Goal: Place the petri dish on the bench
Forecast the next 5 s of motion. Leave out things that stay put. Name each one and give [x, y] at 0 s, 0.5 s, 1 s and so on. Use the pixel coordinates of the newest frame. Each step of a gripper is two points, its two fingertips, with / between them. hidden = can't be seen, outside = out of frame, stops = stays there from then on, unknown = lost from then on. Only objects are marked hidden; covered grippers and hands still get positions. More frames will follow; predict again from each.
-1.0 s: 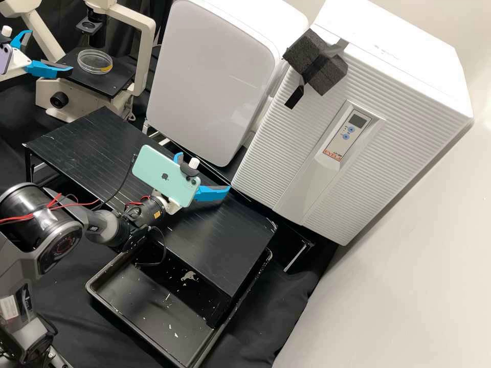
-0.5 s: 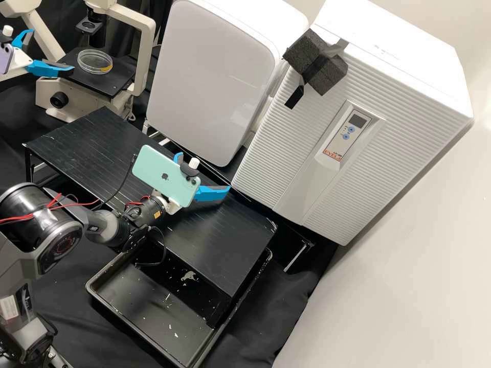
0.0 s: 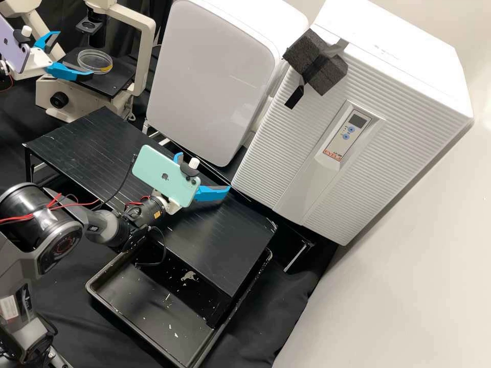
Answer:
clear petri dish: [95, 61] [95, 61] [95, 61] [95, 61] [95, 61] [95, 61] [95, 61] [95, 61] [94, 62] [93, 62] [96, 77]
left gripper: [61, 32]/[94, 73] [64, 34]/[97, 73] [67, 31]/[101, 69] [69, 36]/[103, 71] [72, 41]/[105, 73] [74, 42]/[107, 73] [75, 41]/[109, 72] [77, 42]/[109, 72] [80, 44]/[108, 71] [83, 46]/[107, 69] [90, 61]/[107, 86]

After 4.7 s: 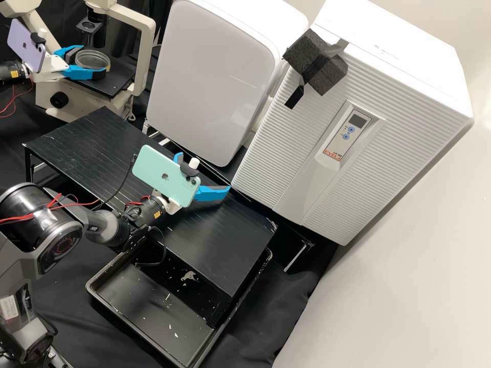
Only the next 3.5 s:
clear petri dish: [93, 62] [98, 87] [103, 112] [118, 147] [135, 167] [144, 174] stops
left gripper: [84, 47]/[107, 69] [94, 70]/[108, 97] [105, 94]/[109, 124] [126, 128]/[118, 160] [145, 147]/[132, 182] [154, 155]/[141, 190] [157, 159]/[145, 193] [155, 155]/[142, 192]

